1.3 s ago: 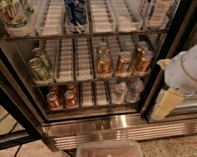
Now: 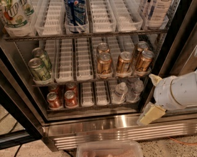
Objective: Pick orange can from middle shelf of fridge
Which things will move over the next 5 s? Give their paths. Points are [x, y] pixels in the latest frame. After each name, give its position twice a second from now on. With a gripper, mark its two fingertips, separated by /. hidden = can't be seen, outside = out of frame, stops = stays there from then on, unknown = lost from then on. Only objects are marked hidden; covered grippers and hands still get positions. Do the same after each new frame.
robot gripper: [139, 124]/[149, 75] [130, 114]/[150, 73] [121, 105]/[150, 70] [117, 97]/[152, 69] [116, 92]/[151, 68] [115, 89]/[148, 66] [113, 86]/[143, 63] [113, 83]/[139, 62] [115, 80]/[135, 63] [115, 78]/[134, 63] [116, 76]/[135, 63]

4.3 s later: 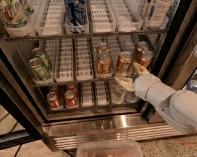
robot gripper: [115, 78]/[134, 63] [115, 77]/[135, 63] [116, 76]/[136, 63] [116, 75]/[136, 62] [115, 73]/[135, 61] [114, 71]/[134, 60] [113, 68]/[134, 59] [114, 65]/[134, 56] [115, 64]/[134, 55] [115, 64]/[133, 56] [115, 65]/[132, 56]

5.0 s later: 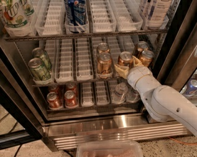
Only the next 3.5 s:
orange soda can: [125, 63] [125, 61] [124, 58] [129, 56] [132, 66] [133, 77] [131, 85] [127, 90]
robot gripper: [115, 65]/[132, 56] [114, 62]/[133, 53] [114, 59]/[133, 50] [118, 57]/[137, 47] [122, 66]/[140, 55] [123, 79]/[140, 66] [121, 88]/[137, 72] [118, 93]/[134, 76]

